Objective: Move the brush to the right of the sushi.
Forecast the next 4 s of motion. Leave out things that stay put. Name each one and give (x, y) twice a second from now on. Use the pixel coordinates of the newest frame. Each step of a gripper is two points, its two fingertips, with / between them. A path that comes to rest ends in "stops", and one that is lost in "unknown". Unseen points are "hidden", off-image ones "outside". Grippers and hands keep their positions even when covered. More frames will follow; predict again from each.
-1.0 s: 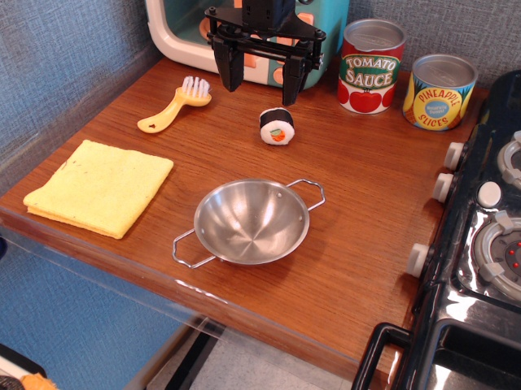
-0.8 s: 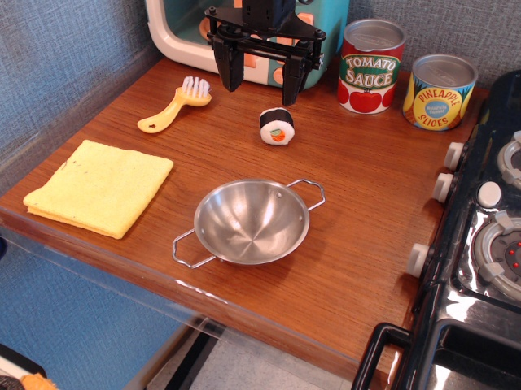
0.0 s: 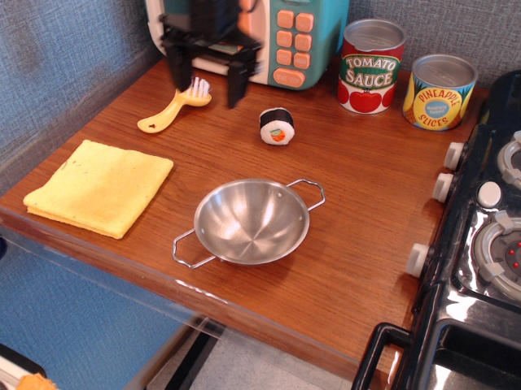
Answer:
yellow brush with white bristles: (177, 106) (177, 106) (178, 106) (186, 95) (238, 61) (330, 74) (375, 127) (378, 156) (375, 158)
black robot gripper: (182, 90)/(232, 106) (169, 101)/(208, 114) (159, 110)/(192, 122) (171, 102)/(191, 110) (223, 69)/(250, 74) (311, 80)/(345, 86) (357, 135)/(389, 141) (360, 160)/(394, 167) (348, 154)/(403, 170)

